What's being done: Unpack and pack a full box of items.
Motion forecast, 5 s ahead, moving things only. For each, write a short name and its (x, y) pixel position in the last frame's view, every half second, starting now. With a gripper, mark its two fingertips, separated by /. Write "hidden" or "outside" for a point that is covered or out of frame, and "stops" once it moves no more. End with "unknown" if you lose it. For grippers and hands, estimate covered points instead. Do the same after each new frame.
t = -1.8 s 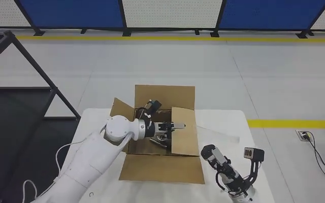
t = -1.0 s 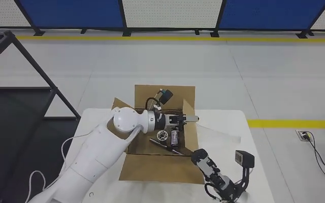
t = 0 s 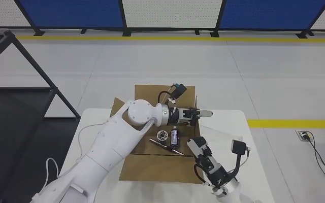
robot's left gripper: (194, 120)/(212, 113) (193, 119)/(209, 112) (195, 121)/(210, 113) (202, 122)/(219, 113) (204, 120)/(221, 111) (199, 118)/(212, 107) (172, 114)/(181, 106) (137, 124)/(142, 116) (119, 130)/(121, 120) (117, 135)/(117, 125) (118, 136)/(118, 126)
robot's right gripper: (189, 142)/(195, 139) (202, 136)/(207, 137) (204, 137)/(209, 138) (202, 144)/(207, 141) (195, 142)/(201, 139) (208, 127)/(214, 135) (204, 121)/(211, 132) (201, 119)/(209, 130) (205, 119)/(211, 131) (205, 122)/(209, 137) (204, 123)/(209, 139)

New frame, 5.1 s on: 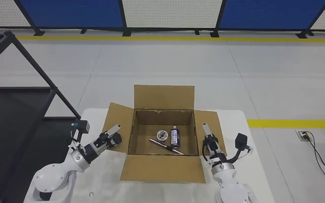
robot's left gripper: (119, 136)/(118, 126) (120, 136)/(120, 126) (121, 136)/(120, 126) (121, 136)/(119, 126) (119, 133)/(115, 123) (110, 132)/(98, 122) (110, 132)/(98, 122) (108, 132)/(95, 123) stops
robot's right gripper: (204, 123)/(209, 139) (204, 123)/(208, 139) (209, 120)/(210, 130) (210, 119)/(208, 128) (178, 122)/(187, 126) (141, 115)/(166, 125) (142, 115)/(168, 125) (152, 117)/(180, 125) (161, 117)/(188, 124) (162, 126)/(189, 127) (166, 129)/(188, 127)

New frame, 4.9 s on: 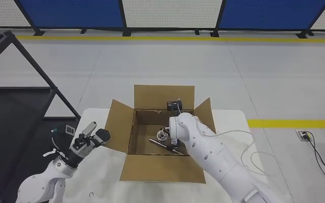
robot's right gripper: (164, 128)/(189, 126) (171, 133)/(184, 131) (171, 137)/(183, 135) (168, 139)/(182, 136) (167, 140)/(182, 137) (166, 142)/(182, 139) (171, 142)/(178, 140) (171, 136)/(178, 135) (169, 130)/(176, 130) (170, 130)/(178, 129) (172, 135)/(180, 134)

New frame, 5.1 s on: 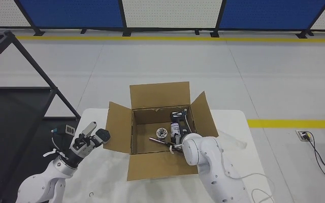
blue and white spray can: (175, 131) (182, 136) (188, 141) (215, 157) (221, 163) (225, 169) (219, 169) stops
robot's right gripper: (172, 135)/(180, 134) (166, 135)/(174, 132) (185, 152)/(193, 146) (214, 169)/(221, 165) (215, 171)/(222, 167) (220, 176)/(228, 176) (215, 175)/(223, 176) (213, 176)/(225, 176) (212, 176)/(225, 176) (208, 176)/(231, 176) (210, 167)/(240, 165)

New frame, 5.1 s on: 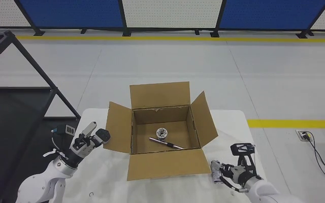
robot's left gripper: (107, 132)/(93, 123) (107, 132)/(93, 123) (107, 132)/(93, 123) (97, 132)/(79, 125) (100, 140)/(82, 137) (99, 138)/(79, 133) (92, 136)/(68, 129) stops
robot's right gripper: (210, 163)/(241, 160) (193, 155)/(226, 141) (193, 155)/(227, 141) (160, 145)/(193, 125) (140, 134)/(170, 117) (140, 136)/(168, 119) (145, 135)/(172, 126) (150, 133)/(176, 129) (150, 134)/(176, 132) (154, 135)/(171, 133) (154, 134)/(170, 133)

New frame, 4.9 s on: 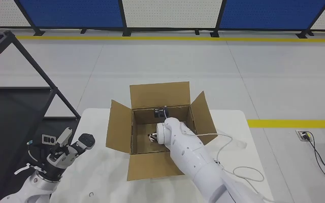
robot's left gripper: (92, 136)/(68, 129) (92, 136)/(68, 129) (92, 136)/(68, 129) (92, 136)/(68, 129) (92, 136)/(68, 129) (92, 137)/(68, 129) (96, 140)/(81, 131) (99, 146)/(96, 138) (112, 145)/(122, 141) (120, 141)/(120, 141) (118, 143)/(118, 143)
robot's right gripper: (155, 134)/(170, 133) (155, 134)/(173, 133) (159, 132)/(180, 132) (156, 131)/(181, 132) (162, 130)/(185, 133) (155, 125)/(182, 127) (154, 123)/(181, 125) (153, 113)/(178, 118) (155, 115)/(180, 120) (156, 118)/(182, 123) (157, 120)/(182, 124)

